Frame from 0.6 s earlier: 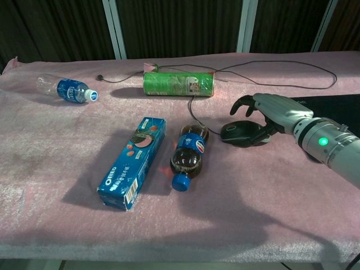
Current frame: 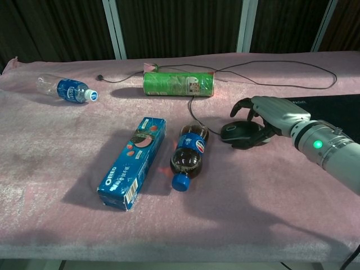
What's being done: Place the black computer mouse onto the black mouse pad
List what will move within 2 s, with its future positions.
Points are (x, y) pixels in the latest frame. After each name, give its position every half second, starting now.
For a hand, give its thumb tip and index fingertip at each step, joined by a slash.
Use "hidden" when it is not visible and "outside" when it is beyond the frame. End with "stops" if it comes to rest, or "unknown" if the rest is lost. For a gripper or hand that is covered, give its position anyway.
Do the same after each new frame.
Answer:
black computer mouse: (245, 133) (253, 124) (317, 113) (354, 117) (356, 116)
five-fingered robot hand: (233, 146)/(231, 116) (246, 133)/(246, 111) (309, 123)/(309, 101) (345, 124)/(351, 106) (359, 103)/(348, 75)

